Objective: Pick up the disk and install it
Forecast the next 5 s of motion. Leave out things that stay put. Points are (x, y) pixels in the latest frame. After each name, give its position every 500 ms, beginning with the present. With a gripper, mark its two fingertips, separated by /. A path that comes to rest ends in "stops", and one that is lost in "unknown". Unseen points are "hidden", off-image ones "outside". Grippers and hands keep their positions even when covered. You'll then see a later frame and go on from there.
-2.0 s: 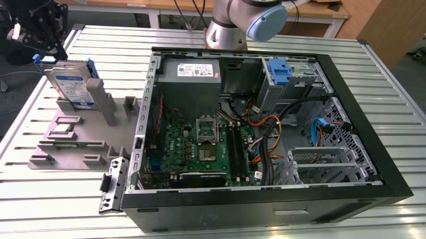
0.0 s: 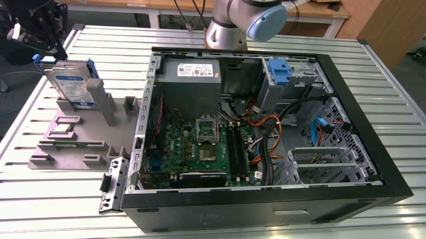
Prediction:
black robot gripper: (63, 60)/(66, 58) (60, 62)/(67, 55) (58, 64)/(69, 52) (57, 65)/(69, 51) (57, 65)/(69, 51) (58, 66)/(68, 52) (59, 67)/(68, 53) (60, 69)/(68, 54) (62, 71)/(68, 56) stops

